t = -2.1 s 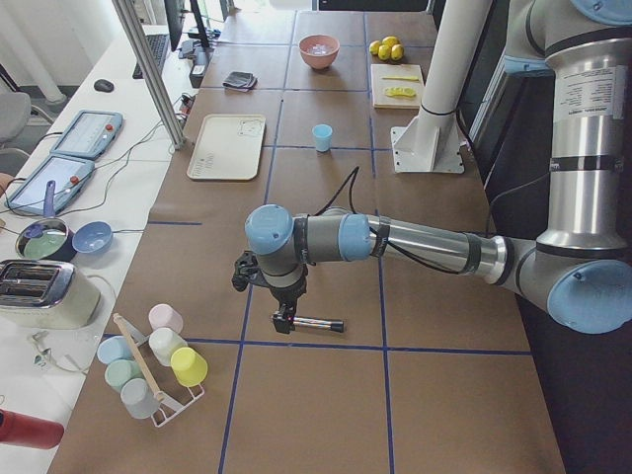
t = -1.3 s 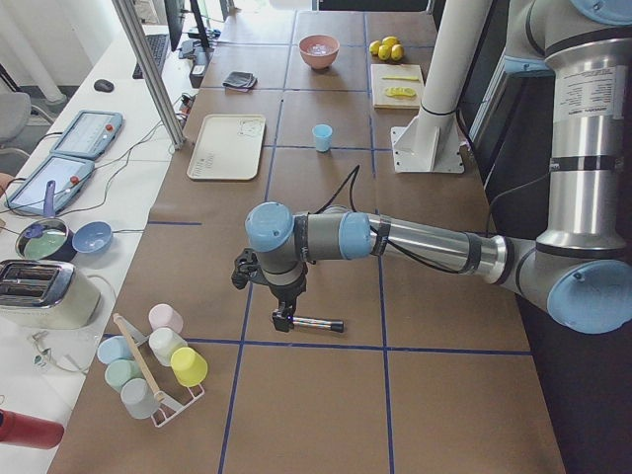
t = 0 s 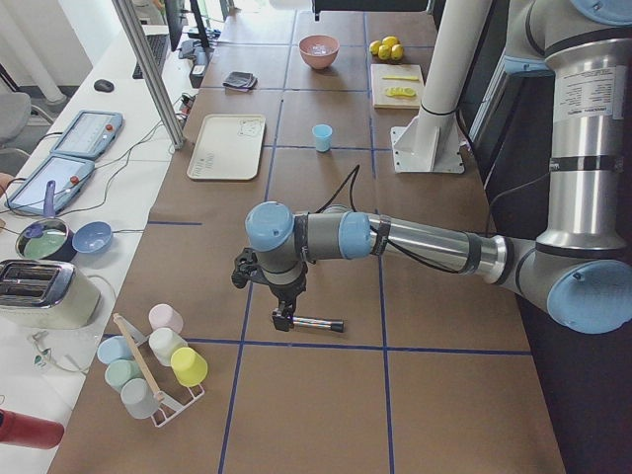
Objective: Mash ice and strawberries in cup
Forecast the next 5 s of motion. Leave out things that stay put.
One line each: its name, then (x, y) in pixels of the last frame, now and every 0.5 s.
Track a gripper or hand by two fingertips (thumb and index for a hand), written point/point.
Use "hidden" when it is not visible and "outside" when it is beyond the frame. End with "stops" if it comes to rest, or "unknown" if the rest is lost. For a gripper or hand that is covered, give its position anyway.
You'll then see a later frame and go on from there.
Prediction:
clear ice cube: (324, 50) (324, 50) (324, 50) (324, 50) (324, 50) (324, 50) (322, 49) (319, 45) (315, 41) (314, 50) (315, 84)
robot's right gripper: (317, 21)/(315, 13) (316, 38)/(315, 29) (320, 46)/(318, 38) (323, 50)/(321, 43) (325, 52)/(323, 45) (326, 52)/(324, 47) (325, 52)/(324, 49) (325, 50)/(324, 48) (320, 41)/(319, 39) (310, 49)/(309, 47) (314, 83)/(314, 79)

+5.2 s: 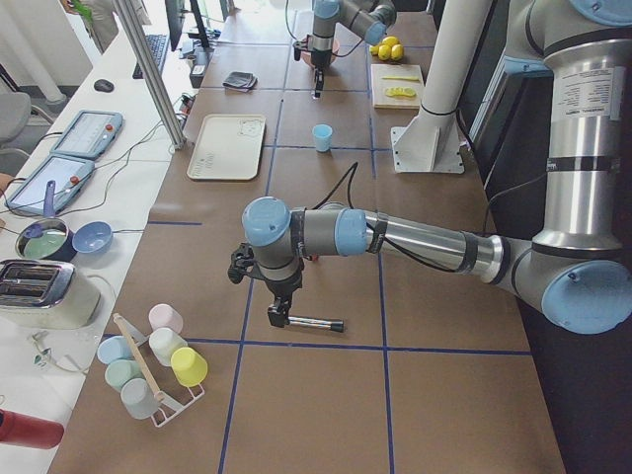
clear ice cube: (316, 96) (321, 115) (325, 127) hidden hidden hidden hidden hidden hidden hidden hidden
human hand: (75, 9)/(71, 13) (73, 10)/(69, 14) (73, 11)/(68, 15) (77, 10)/(73, 14) (87, 7)/(83, 10) (97, 4)/(93, 6) (101, 3)/(97, 5) (95, 5)/(91, 8) (91, 7)/(86, 10) (88, 9)/(83, 12) (85, 10)/(80, 14)
robot's right gripper: (317, 98)/(317, 94) (324, 125)/(324, 121) (325, 128)/(325, 123) (325, 130)/(325, 117) (310, 108)/(309, 94) (302, 67)/(299, 55) (312, 47)/(307, 38) (320, 43)/(316, 35) (320, 46)/(317, 38) (315, 49)/(312, 43) (315, 51)/(313, 44)

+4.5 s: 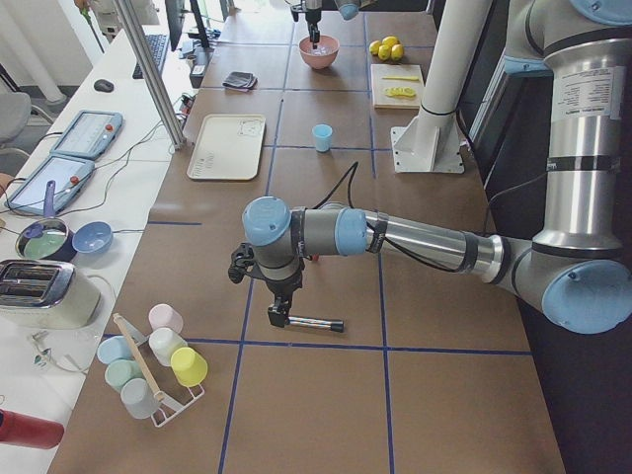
robot's right gripper: (316, 49)/(313, 42) (315, 50)/(313, 44) (316, 52)/(314, 46) (318, 54)/(315, 48) (317, 53)/(316, 50) (316, 50)/(315, 48) (306, 44)/(305, 42) (309, 83)/(309, 80) (322, 119)/(323, 115) (324, 128)/(325, 125) (321, 130)/(322, 121)

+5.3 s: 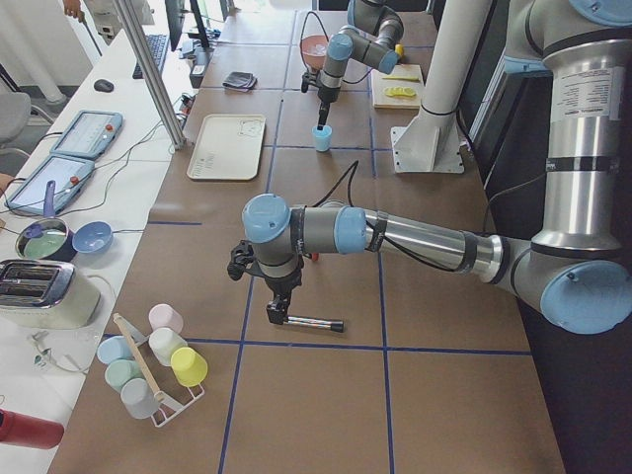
robot's right gripper: (320, 129)/(322, 115) (306, 97)/(306, 84) (307, 53)/(304, 41) (317, 34)/(312, 24) (321, 39)/(316, 30) (321, 43)/(316, 34) (323, 49)/(317, 40) (323, 50)/(318, 42) (323, 51)/(319, 45) (322, 51)/(321, 48) (317, 42)/(315, 39)

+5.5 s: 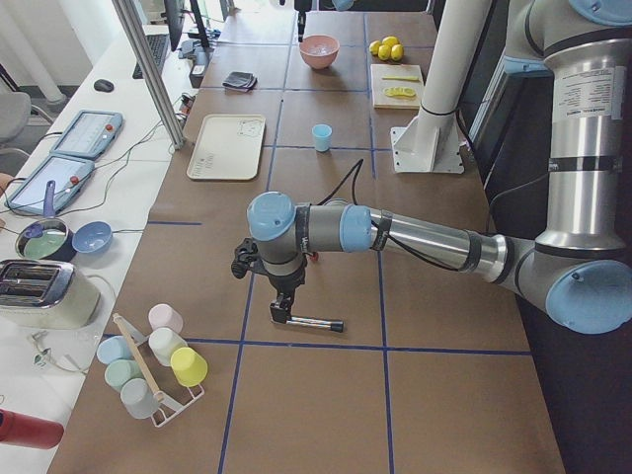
robot's left gripper: (288, 317)/(300, 284) (286, 316)/(298, 283) (285, 314)/(298, 282) (285, 314)/(298, 282) (285, 314)/(298, 282) (283, 313)/(296, 280) (272, 304)/(288, 273) (255, 300)/(269, 268) (251, 289)/(267, 260) (274, 257)/(284, 230) (299, 242)/(305, 218)
robot's right gripper: (301, 42)/(301, 39) (302, 78)/(303, 75) (313, 118)/(315, 114) (319, 131)/(321, 127) (322, 135)/(325, 125) (306, 119)/(311, 106) (277, 69)/(279, 57) (277, 22)/(274, 13) (307, 7)/outside (325, 9)/(320, 1) (325, 9)/(321, 1)

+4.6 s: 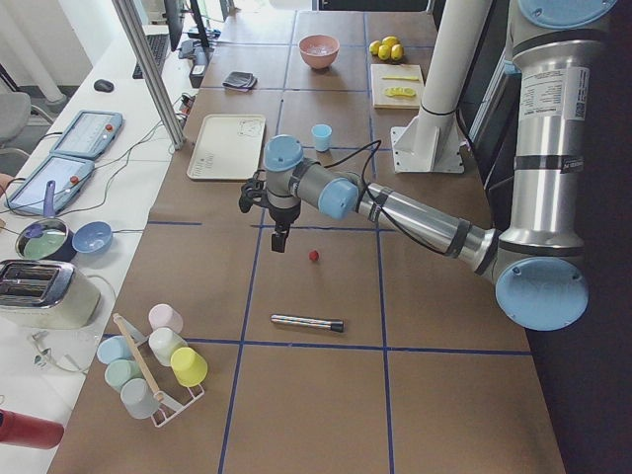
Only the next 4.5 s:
robot's left gripper: (282, 250)/(290, 224) (302, 243)/(307, 220) (303, 258)/(308, 235) (307, 262)/(312, 240) (311, 262)/(316, 241) (311, 263)/(316, 245) (313, 258)/(315, 250) (312, 231)/(314, 224) (311, 168)/(312, 162) (319, 130)/(319, 125)

